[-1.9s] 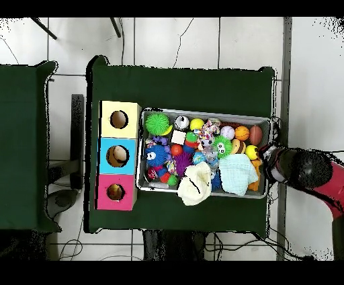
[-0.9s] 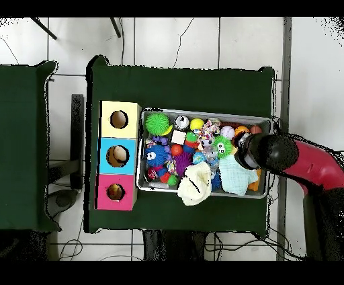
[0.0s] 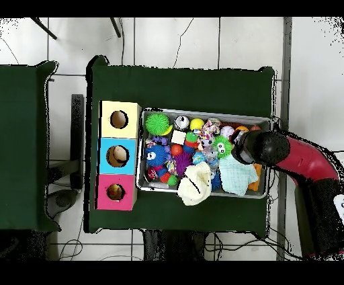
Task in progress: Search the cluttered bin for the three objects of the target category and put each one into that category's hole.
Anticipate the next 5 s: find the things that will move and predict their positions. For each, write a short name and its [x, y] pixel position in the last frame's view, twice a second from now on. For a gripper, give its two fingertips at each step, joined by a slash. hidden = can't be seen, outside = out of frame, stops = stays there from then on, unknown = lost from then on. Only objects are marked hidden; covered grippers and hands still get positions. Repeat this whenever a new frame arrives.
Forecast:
gripper: [235, 139]/[243, 145] [233, 140]/[241, 146] [235, 141]/[244, 147] [246, 148]/[255, 154] [255, 152]/[263, 159] [252, 148]/[260, 154] [253, 138]/[261, 145] [254, 143]/[262, 149] [248, 160]/[256, 167] [240, 167]/[248, 173] [231, 166]/[239, 171]

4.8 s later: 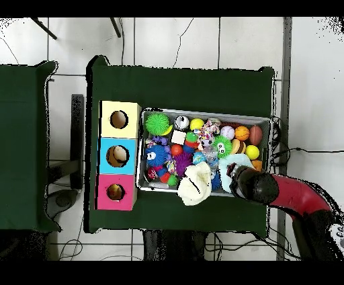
light blue cloth: [237, 174] [237, 173] [237, 173] [238, 172] [239, 172] [244, 174] [253, 183] [256, 193] [259, 202] [262, 210] [264, 212]
gripper: [233, 168]/[242, 173] [231, 165]/[240, 170] [234, 165]/[242, 170] [240, 165]/[240, 165] [242, 165]/[242, 165] [256, 173]/[256, 173] [268, 188]/[268, 188] [269, 198]/[269, 198] [270, 209]/[270, 209] [274, 218]/[274, 218] [274, 220]/[274, 220]

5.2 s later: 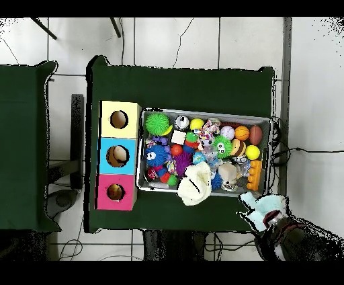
light blue cloth: [264, 211] [266, 208] [265, 205] [258, 200] [242, 191] [226, 184] [215, 181] [208, 183] [204, 187] [206, 189] [208, 190]
gripper: [274, 219]/[274, 219] [277, 215]/[277, 215] [276, 211]/[276, 211] [268, 206]/[268, 206] [252, 196]/[252, 196] [234, 189]/[234, 189] [220, 187]/[220, 187] [215, 189]/[215, 189] [211, 194]/[211, 194] [216, 197]/[218, 198] [215, 195]/[225, 203]

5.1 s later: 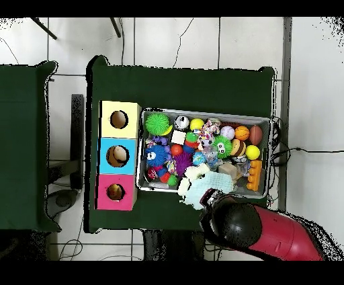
gripper: [215, 195]/[225, 203] [221, 196]/[231, 203] [239, 188]/[248, 197] [246, 173]/[254, 181] [249, 162]/[254, 167] [249, 161]/[249, 161] [247, 165]/[247, 165] [239, 168]/[239, 168] [235, 170]/[235, 170] [238, 169]/[238, 169] [241, 164]/[241, 164]

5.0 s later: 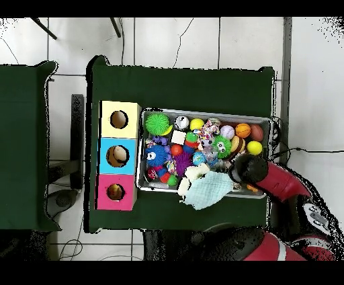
blue globe ball: [199, 158] [199, 158] [198, 158] [193, 157] [189, 157] [187, 157] hidden hidden [193, 157] stops
gripper: [241, 164]/[241, 164] [241, 162]/[241, 162] [236, 159]/[236, 159] [220, 152]/[220, 152] [209, 152]/[209, 152] [200, 148]/[200, 148] [197, 151]/[197, 151] [197, 150]/[197, 150] [213, 159]/[213, 159] [243, 177]/[243, 177] [263, 184]/[263, 184]

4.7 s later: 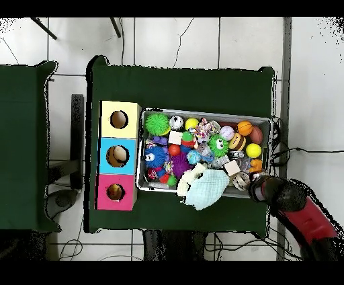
light blue cloth: [207, 189] [207, 189] [206, 189] [205, 189] [203, 189] [202, 189] [204, 190] [205, 190] [205, 190] [202, 190] [197, 190]
beige wooden cube: [232, 168] [232, 168] [231, 167] [227, 163] [224, 161] [228, 166] stops
gripper: [253, 181]/[253, 181] [264, 184]/[264, 184] [253, 181]/[253, 181] [234, 172]/[234, 172] [225, 175]/[225, 175] [215, 179]/[215, 179] [229, 185]/[229, 185] [241, 190]/[241, 190] [233, 188]/[233, 188] [221, 184]/[221, 184] [212, 185]/[212, 185]

